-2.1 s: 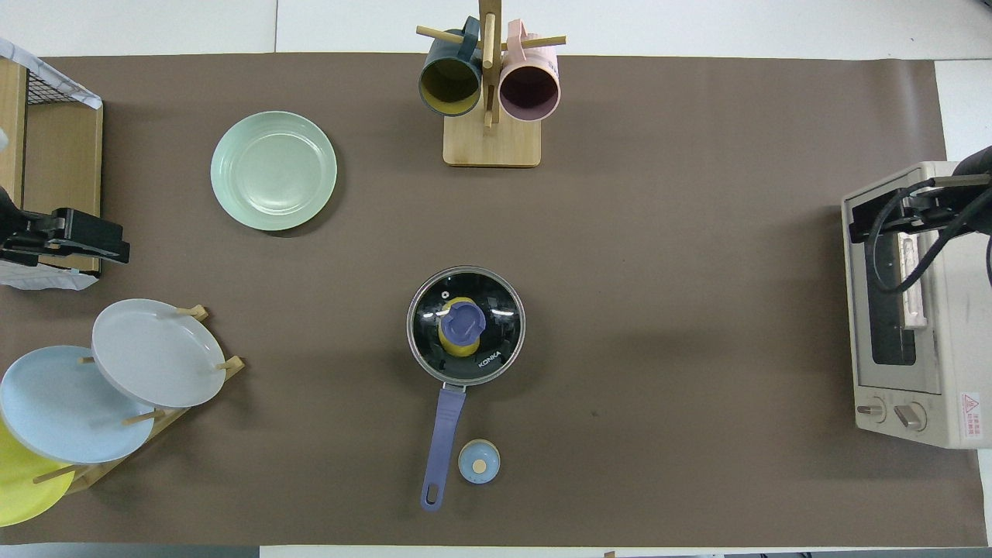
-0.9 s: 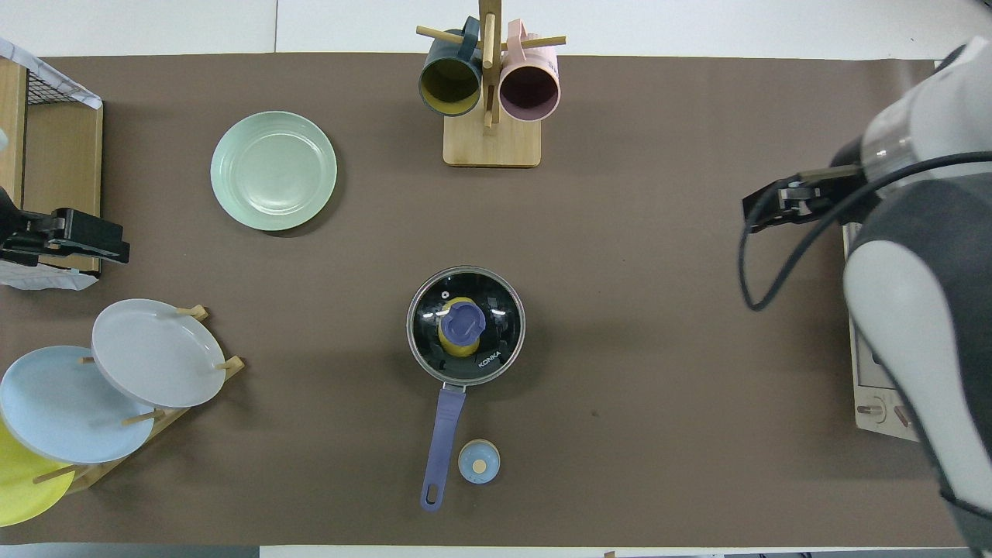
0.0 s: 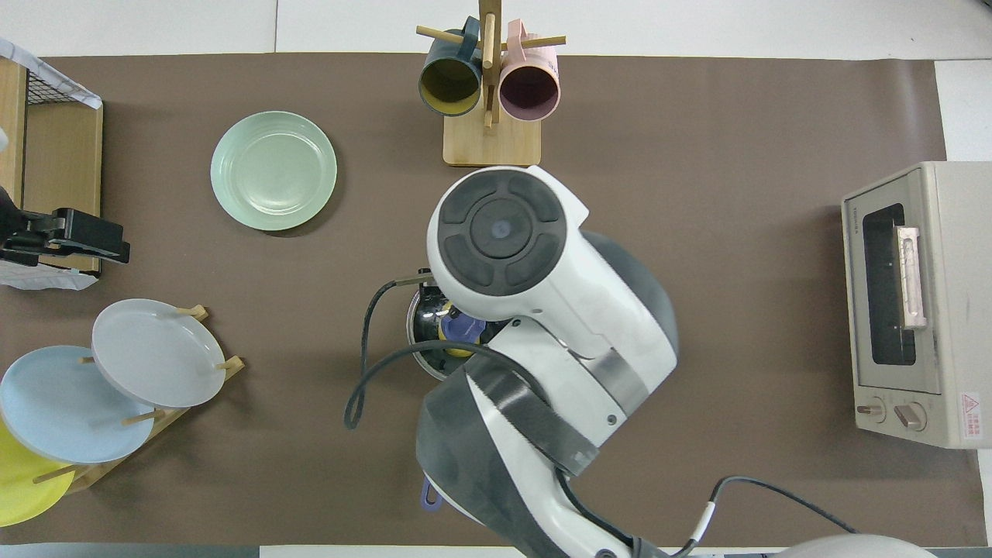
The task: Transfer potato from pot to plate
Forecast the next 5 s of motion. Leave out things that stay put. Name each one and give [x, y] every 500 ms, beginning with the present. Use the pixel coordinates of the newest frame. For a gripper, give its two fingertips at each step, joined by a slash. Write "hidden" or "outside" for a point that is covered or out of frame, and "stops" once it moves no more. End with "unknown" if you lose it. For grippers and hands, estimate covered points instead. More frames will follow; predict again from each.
glass lid with blue knob: [465, 324] [465, 324] [465, 324] [471, 318] [484, 307] hidden [711, 267] [716, 286] stops
robot's left gripper: [119, 251]/[32, 255] [126, 252]/[40, 254] [126, 246]/[39, 249] [126, 246]/[39, 248] [137, 248]/[51, 249] [249, 284]/[166, 287] [437, 307]/[368, 317] [482, 310]/[423, 319] [494, 328]/[437, 336] [498, 332]/[442, 339] [494, 331]/[448, 337]
robot's right gripper: [500, 298]/[432, 303] [492, 315]/[429, 325] [488, 320]/[437, 329] [484, 318]/[443, 326] [529, 276]/[486, 289] [695, 231]/[653, 247] [742, 254]/[705, 270] [744, 276]/[708, 291] [753, 272]/[702, 292] [804, 233]/[737, 253] [907, 241]/[821, 252]

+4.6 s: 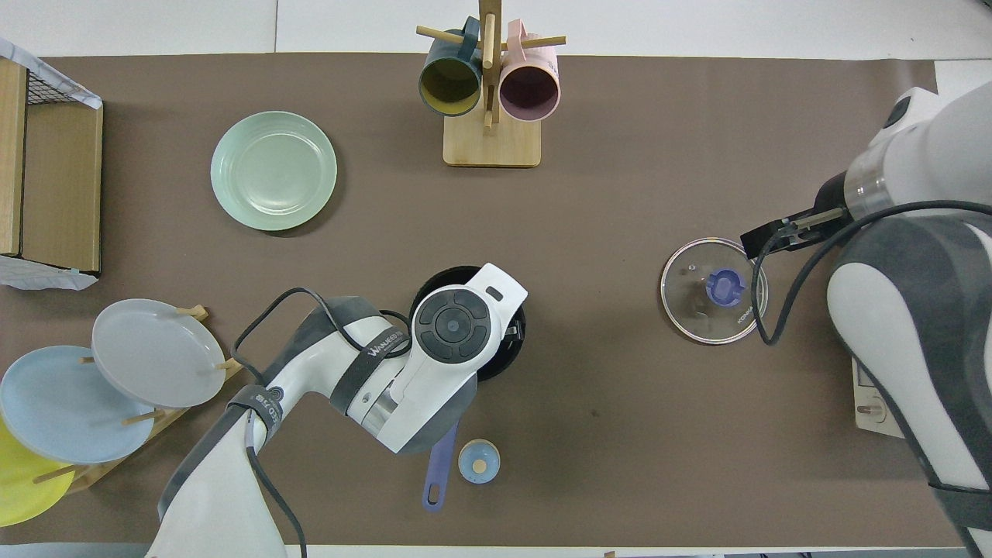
yellow potato: hidden hidden hidden [436, 298] [336, 223] [238, 151] [267, 177] stops
robot's left gripper: [498, 332]/[443, 339] [489, 331]/[452, 335] [480, 320]/[446, 325] [431, 285]/[389, 294] [258, 193]/[215, 202] [260, 166]/[223, 168] [277, 189]/[243, 188] [277, 182]/[223, 181] [178, 166]/[105, 169] [63, 255]/outside [89, 279]/outside
robot's right gripper: [824, 229]/[753, 248] [908, 241]/[822, 251] [916, 243]/[831, 250] [920, 243]/[834, 250] [923, 238]/[837, 245] [927, 238]/[842, 243] stops

